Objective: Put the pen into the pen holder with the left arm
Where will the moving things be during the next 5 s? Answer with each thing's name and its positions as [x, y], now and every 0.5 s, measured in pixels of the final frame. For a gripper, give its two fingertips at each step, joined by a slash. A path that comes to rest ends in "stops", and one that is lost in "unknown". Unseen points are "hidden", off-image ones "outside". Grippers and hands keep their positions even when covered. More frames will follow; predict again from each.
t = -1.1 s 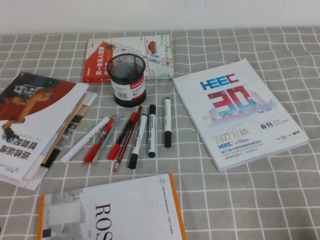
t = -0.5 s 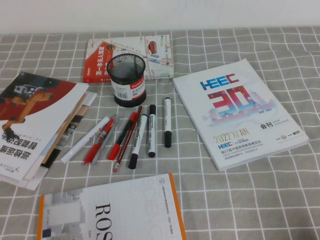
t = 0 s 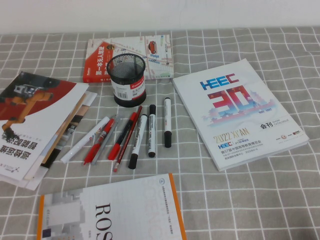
white paint marker pen: [85, 140] [85, 140] [85, 140] [85, 140] [85, 140] [85, 140] [85, 140] [83, 139] [80, 137] [66, 103] [45, 88]
black robot gripper: outside outside outside [31, 146]/[44, 151] [63, 124]/[75, 130] [75, 124]/[86, 130] [80, 132]/[89, 139] [79, 136]/[87, 142] [77, 135]/[84, 140] [62, 100]/[71, 104] [39, 88]/[51, 90]

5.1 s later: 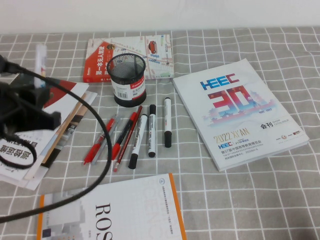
white paint marker pen: [40, 86] [62, 61] [99, 36] [117, 39] [125, 53] [132, 62] [135, 67] stops
black robot gripper: [34, 87]/[46, 89] [56, 61]/[68, 62] [92, 32]/[104, 33] [111, 34]/[122, 36] [113, 47]/[125, 49] [110, 49]/[125, 52] [74, 44]/[90, 47] [27, 37]/[45, 37] outside outside outside

